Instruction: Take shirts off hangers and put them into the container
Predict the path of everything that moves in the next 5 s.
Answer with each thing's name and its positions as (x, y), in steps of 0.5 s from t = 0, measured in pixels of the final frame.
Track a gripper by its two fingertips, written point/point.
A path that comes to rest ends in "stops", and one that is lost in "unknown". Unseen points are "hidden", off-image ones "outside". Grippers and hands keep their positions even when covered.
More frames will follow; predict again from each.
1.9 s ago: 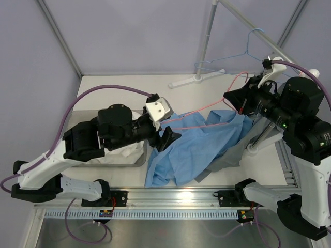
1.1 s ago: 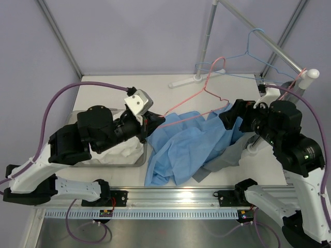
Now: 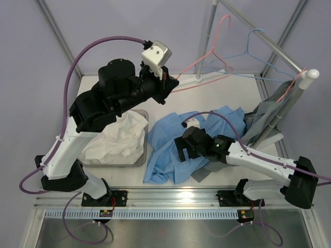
blue shirt: (189, 142) (188, 141) (187, 141) (186, 140) (186, 138) (176, 117) (143, 101) (110, 107) (109, 122) (117, 131) (125, 140)
pink wire hanger: (208, 66) (222, 70) (237, 75) (249, 74) (251, 74) (254, 73) (254, 73) (250, 74) stops
robot's left gripper: (178, 81)/(178, 81) (216, 85)/(216, 85) (221, 86)/(221, 86) (202, 94)/(212, 100) (144, 69)/(163, 75) (113, 107)/(132, 110) (108, 136)/(120, 138) (121, 136)/(129, 138) (124, 132)/(135, 133) (117, 135)/(125, 134) (106, 138)/(115, 137)
robot's right gripper: (180, 155)/(197, 148) (178, 157)/(189, 154) (177, 156)/(184, 154) (180, 155)/(182, 154) (184, 152)/(184, 152) (175, 111)/(175, 111) (149, 62)/(149, 62) (108, 94)/(108, 94) (106, 100)/(106, 100) (104, 110)/(104, 110) (111, 125)/(111, 125)

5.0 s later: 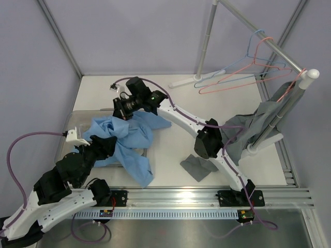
robot's left gripper: (105, 138)/(115, 137) (112, 136)/(125, 133) (112, 133)/(127, 128) (106, 129)/(121, 122) (106, 129)/(121, 121) (102, 130)/(116, 121) (103, 130)/(116, 121) (104, 130)/(117, 122) (100, 131)/(110, 123) (102, 130)/(102, 130) (101, 130)/(101, 130)
robot's right gripper: (111, 126)/(111, 126) (120, 129)/(133, 124) (151, 107)/(166, 103) (154, 118)/(168, 116) (160, 119)/(160, 119) (158, 116)/(171, 113) (159, 127)/(172, 124) (162, 128)/(162, 128) (151, 100)/(151, 100) (121, 115)/(121, 115) (122, 140)/(122, 140)

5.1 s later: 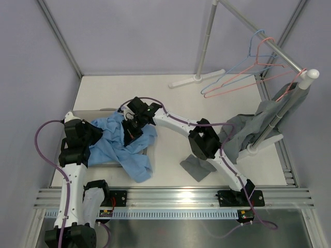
robot's right gripper: (126, 146)/(126, 146) (126, 149)/(135, 145) (130, 133)/(144, 124) (132, 172)/(144, 159) (136, 162)/(136, 161) (119, 130)/(119, 130) (129, 142)/(129, 142) (126, 137)/(138, 128) (147, 138)/(158, 131) (147, 137)/(154, 132) (149, 136)/(151, 134)

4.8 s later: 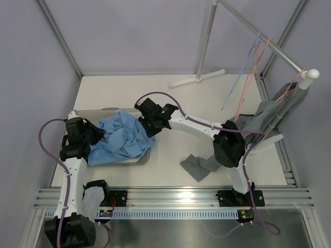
blue shirt: (121, 139) (121, 139) (119, 139) (118, 140) (116, 140) stops
robot's left gripper: (103, 131)/(103, 131) (103, 131)/(103, 131) (104, 132)/(104, 132) (101, 133)/(104, 131) (90, 128)/(101, 119) (95, 114)/(108, 112) (149, 101)/(163, 108) (216, 97)/(232, 110) (237, 101)/(251, 116) (218, 86)/(236, 102) (188, 79)/(207, 92)
robot's right gripper: (149, 136)/(151, 134) (151, 134)/(151, 134) (140, 123)/(140, 123) (130, 142)/(130, 142) (126, 147)/(139, 139) (140, 139)/(158, 127) (164, 177)/(180, 166) (162, 197)/(177, 187) (165, 191)/(182, 184) (175, 186)/(193, 176) (185, 165)/(203, 156)

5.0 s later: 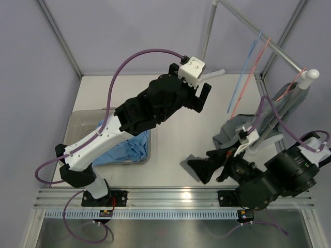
grey shirt: (249, 133) (249, 133) (249, 133) (249, 133) (247, 132) (244, 119) (225, 128) (205, 137) (186, 145) (170, 153) (170, 152)
pink wire hanger: (277, 103) (277, 103) (277, 103) (277, 104) (276, 101) (268, 85) (238, 99) (212, 106) (185, 112) (162, 118) (161, 118)
robot's left gripper: (187, 80)/(207, 92) (207, 100)/(220, 115) (234, 112)/(245, 129) (242, 117)/(253, 133) (244, 124)/(244, 124) (239, 109)/(239, 109) (205, 131)/(205, 131) (161, 151)/(161, 151) (139, 149)/(139, 149) (139, 153)/(139, 153) (140, 155)/(140, 155)
robot's right gripper: (189, 160)/(206, 151) (253, 98)/(268, 91) (246, 102)/(266, 89) (248, 99)/(269, 87) (251, 95)/(271, 84) (248, 97)/(269, 85) (221, 119)/(244, 101) (160, 127)/(183, 108) (144, 114)/(163, 96) (146, 114)/(160, 97) (151, 107)/(155, 102)

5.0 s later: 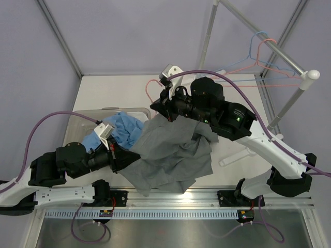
grey shirt: (170, 152) (173, 149) (180, 144) (187, 140) (195, 146) (202, 152) (206, 155) (200, 150) (195, 146) stops
pink wire hanger: (253, 73) (251, 74) (253, 74) (255, 75) (258, 74) (260, 73) (260, 71) (252, 70) (245, 69) (254, 64) (250, 76)
pink wire hanger: (161, 118) (173, 114) (199, 114) (224, 114) (219, 115) (214, 116) (210, 113) (192, 102) (173, 91) (169, 82) (167, 63)
blue wire hanger: (247, 66) (244, 66) (246, 67) (248, 67) (250, 67) (252, 66) (252, 66) (245, 64) (238, 63) (246, 57) (237, 66)
robot's left gripper: (140, 155)/(140, 155) (139, 154)/(145, 160) (139, 152)/(139, 152) (133, 146)/(133, 146) (140, 152)/(141, 153) (146, 119)/(157, 134) (172, 128)/(178, 137) (162, 119)/(162, 119) (149, 119)/(149, 119) (145, 108)/(145, 108) (145, 80)/(146, 80)
robot's right gripper: (152, 105)/(152, 104) (167, 94)/(167, 94) (204, 83)/(204, 83) (232, 91)/(232, 91) (227, 88)/(227, 88) (222, 89)/(222, 89) (212, 94)/(212, 94) (204, 102)/(225, 95) (192, 121)/(210, 118) (185, 131)/(203, 130) (190, 138)/(190, 138)

